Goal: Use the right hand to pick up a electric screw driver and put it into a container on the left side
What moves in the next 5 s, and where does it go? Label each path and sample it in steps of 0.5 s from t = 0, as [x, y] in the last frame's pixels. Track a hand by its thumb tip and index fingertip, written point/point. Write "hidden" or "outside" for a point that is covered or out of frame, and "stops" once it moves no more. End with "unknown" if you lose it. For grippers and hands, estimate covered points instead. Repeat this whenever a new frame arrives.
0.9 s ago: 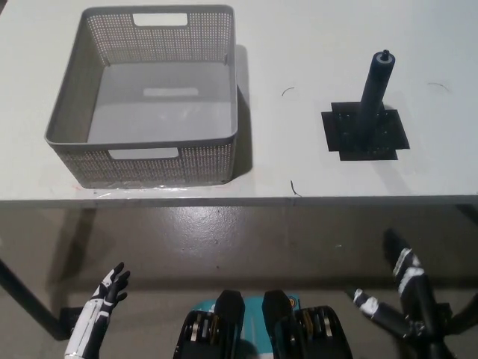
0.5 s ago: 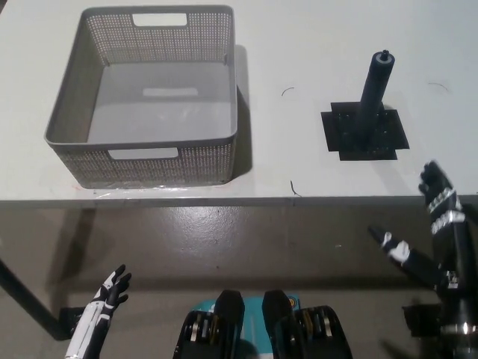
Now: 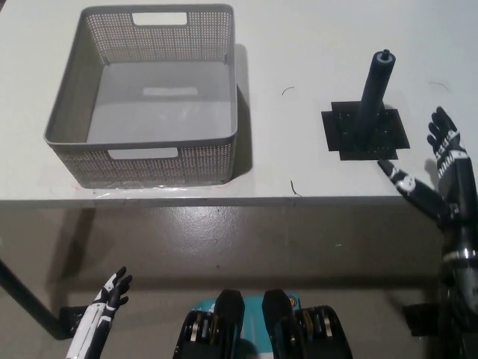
black electric screwdriver: [373, 99] [373, 99] [373, 99] [373, 99] [380, 96] [363, 64] [314, 26] [240, 5] [190, 11] [186, 88] [199, 109]
left hand: [127, 299]/[125, 268] [128, 301]/[126, 270] [128, 304]/[127, 273] [131, 310]/[129, 278] [134, 310]/[133, 279] [134, 312]/[132, 281] [135, 318]/[133, 286] [139, 324]/[139, 292] [145, 324]/[144, 292] [146, 309]/[147, 279] [149, 307]/[150, 276]
right hand: [379, 162]/[439, 108] [358, 136]/[409, 96] [348, 115]/[391, 85] [355, 64]/[365, 52] [367, 51]/[370, 32] [344, 19]/[350, 9] outside outside outside [153, 41]/[149, 20] [175, 61]/[178, 36]

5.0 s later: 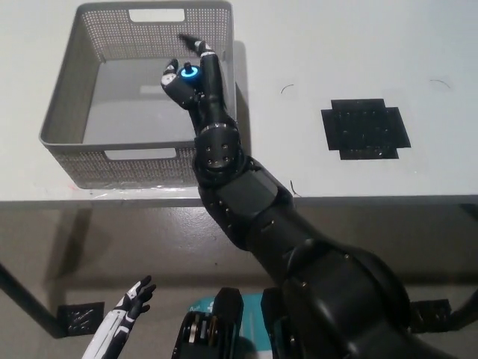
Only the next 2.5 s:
black electric screwdriver: [199, 109] [174, 117] [174, 95] [176, 79] [177, 66] [177, 62]
right hand: [175, 61]/[178, 36] [155, 49]/[205, 4] outside [367, 120]/[440, 46] [359, 208]/[418, 148] [357, 279]/[405, 232]

